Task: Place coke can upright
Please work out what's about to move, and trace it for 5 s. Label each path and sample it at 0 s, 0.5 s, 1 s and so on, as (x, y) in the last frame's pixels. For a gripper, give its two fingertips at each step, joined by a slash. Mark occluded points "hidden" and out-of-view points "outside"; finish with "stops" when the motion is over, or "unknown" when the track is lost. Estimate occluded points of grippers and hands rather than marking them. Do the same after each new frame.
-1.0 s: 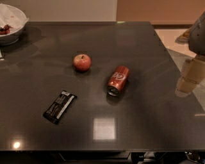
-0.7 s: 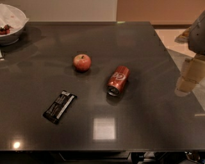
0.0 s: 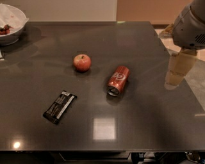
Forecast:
red coke can: (119, 81) (119, 81) (119, 81) (119, 81) (119, 81) (119, 81) (119, 81) (119, 80) (121, 77) (125, 72) (127, 68)
robot gripper: (159, 37)/(168, 88) (141, 40)/(159, 88) (124, 43)/(149, 87) (109, 49)/(141, 88) (98, 59)/(135, 91) (98, 68)/(135, 94) (99, 76)/(133, 95) (107, 80)/(125, 91) (110, 76)/(126, 88) (116, 66)/(129, 83) (120, 59)/(128, 79)

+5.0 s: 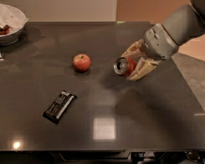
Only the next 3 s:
red coke can: (127, 68) (128, 71) (130, 75) (131, 80) (132, 84) (131, 86) (130, 86)
robot gripper: (120, 59)/(128, 79) (123, 59)/(125, 80) (126, 62)/(126, 82) (129, 67)/(127, 86) (131, 71)/(128, 89) (131, 74)/(128, 91) (131, 74)/(127, 92)

